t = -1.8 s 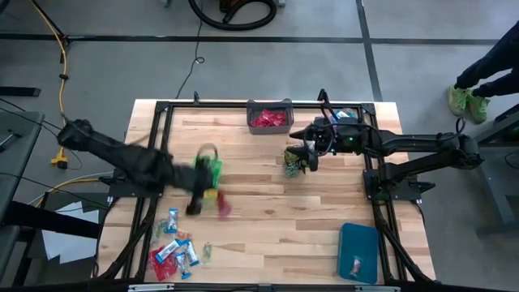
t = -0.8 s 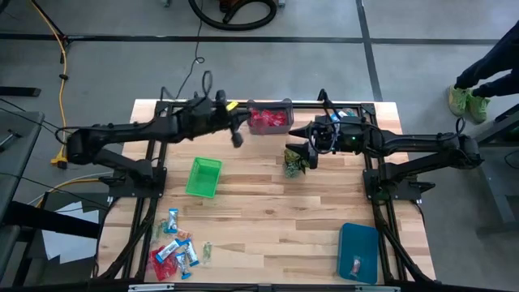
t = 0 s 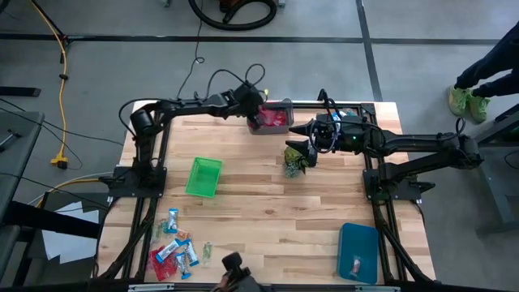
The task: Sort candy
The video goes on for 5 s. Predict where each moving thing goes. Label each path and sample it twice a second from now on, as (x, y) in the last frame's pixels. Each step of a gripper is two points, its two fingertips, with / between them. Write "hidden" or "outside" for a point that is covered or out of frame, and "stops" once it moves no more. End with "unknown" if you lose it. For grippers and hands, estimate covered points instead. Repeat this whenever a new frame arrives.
pink candy packet: hidden hidden (327, 127) hidden hidden (327, 127) (327, 127) (327, 127) (322, 128) (313, 115) (297, 113)
robot's left gripper: (257, 110)/(258, 110) (253, 108)/(257, 115) (248, 90)/(251, 100) (234, 118)/(232, 129) stops
robot's right gripper: (286, 142)/(289, 130) (286, 141)/(289, 131) (291, 111)/(295, 101) (289, 118)/(293, 109) (288, 129)/(293, 123) (314, 105)/(327, 99) (321, 130)/(333, 127) (322, 135)/(334, 133) (324, 139)/(325, 139) (316, 113)/(316, 113) (296, 127)/(296, 127)

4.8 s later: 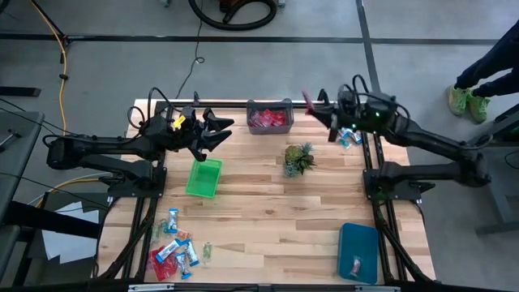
pink candy packet: (308, 102) (281, 128) (278, 118) (277, 109) (274, 110) (272, 114) stops
robot's left gripper: (234, 122)/(232, 131) (234, 122)/(232, 131) (234, 122)/(232, 131) (234, 121)/(232, 131) (234, 121)/(231, 131) (234, 121)/(231, 131) (234, 122)/(232, 131) (240, 128)/(240, 139) (243, 130)/(243, 142) (242, 139)/(242, 150) (190, 216)/(189, 227)
robot's right gripper: (307, 113)/(307, 113) (286, 137)/(286, 137) (286, 137)/(286, 137) (274, 102)/(274, 102) (281, 118)/(281, 118) (277, 122)/(283, 119) (273, 113)/(279, 105) (285, 144)/(285, 133) (279, 145)/(281, 131) stops

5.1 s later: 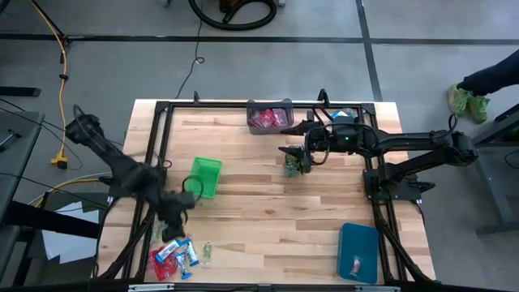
red candy packet: (163, 264) (163, 264) (163, 264) (163, 264) hidden hidden hidden (251, 127) (258, 124) (265, 110) (265, 108)
blue and white candy bar: (168, 251) hidden hidden hidden (179, 244) stops
robot's left gripper: (182, 226)/(184, 237) (156, 273)/(165, 281) (153, 270)/(163, 277) (160, 266)/(167, 272) (164, 271)/(164, 271) (173, 244)/(173, 244) (223, 153)/(223, 153) (250, 142)/(250, 142) (255, 140)/(255, 140) (269, 109)/(269, 109) (262, 114)/(262, 114)
robot's right gripper: (279, 148)/(281, 134) (280, 150)/(282, 136) (280, 146)/(282, 132) (280, 146)/(282, 132) (280, 146)/(282, 132) (281, 143)/(283, 129) (279, 138)/(282, 124) (279, 135)/(281, 121) (279, 135)/(281, 121) stops

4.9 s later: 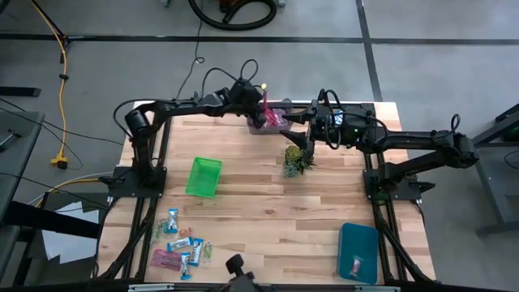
red candy packet: (265, 106) (263, 115) stops
pink candy packet: (166, 260) (166, 260) (166, 260) (166, 260) (166, 260) hidden hidden hidden hidden (170, 247) (189, 192)
robot's left gripper: (264, 111)/(264, 111) (258, 113)/(262, 118) (255, 108)/(258, 116) (213, 192)/(211, 203) (178, 254)/(173, 266) (166, 263)/(164, 275) (166, 254)/(164, 266) (172, 255)/(169, 267) (170, 260)/(169, 267) (166, 263)/(166, 263) (198, 172)/(198, 172)

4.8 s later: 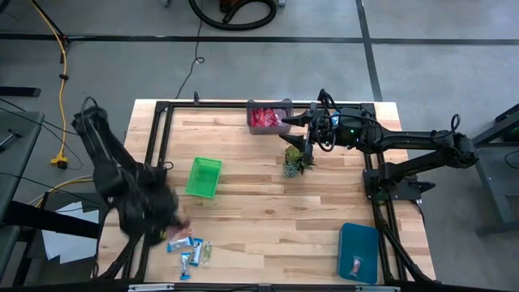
pink candy packet: (176, 229) (208, 136) (228, 134) (248, 131) (253, 129) (261, 117) (269, 102) (263, 115) (262, 119) stops
robot's left gripper: (184, 222)/(184, 222) (210, 133)/(210, 133) (248, 123)/(248, 123) (251, 130)/(251, 130) (252, 130)/(252, 130) (263, 116)/(263, 116) (269, 92)/(269, 92) (263, 109)/(265, 111) (260, 104)/(264, 111) (243, 132)/(243, 143) (203, 198)/(203, 208)
robot's right gripper: (280, 135)/(282, 121) (280, 134)/(282, 121) (280, 134)/(282, 120) (280, 134)/(282, 120) (280, 134)/(282, 121) (283, 128)/(285, 115) (289, 123)/(291, 109) (289, 123)/(291, 109) (289, 123)/(291, 109) (288, 124)/(290, 111) (288, 126)/(290, 114)

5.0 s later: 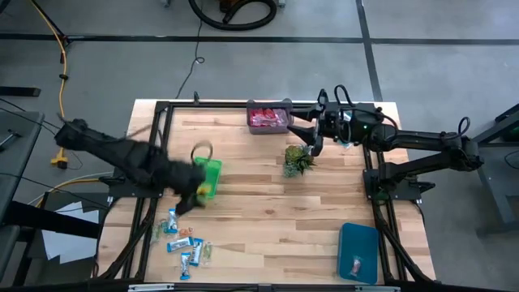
blue and white candy bar: (179, 244) (179, 244) hidden (178, 244) (200, 197) (206, 179) (204, 176) (202, 180) (203, 183) hidden (204, 182)
robot's left gripper: (203, 198)/(203, 208) (174, 247)/(172, 259) (172, 242)/(172, 254) (168, 253)/(168, 254) (197, 213)/(197, 213) (207, 176)/(207, 176) (202, 188)/(202, 188) (198, 189)/(198, 189) (198, 190)/(198, 190) (198, 186)/(200, 191) (202, 177)/(206, 186)

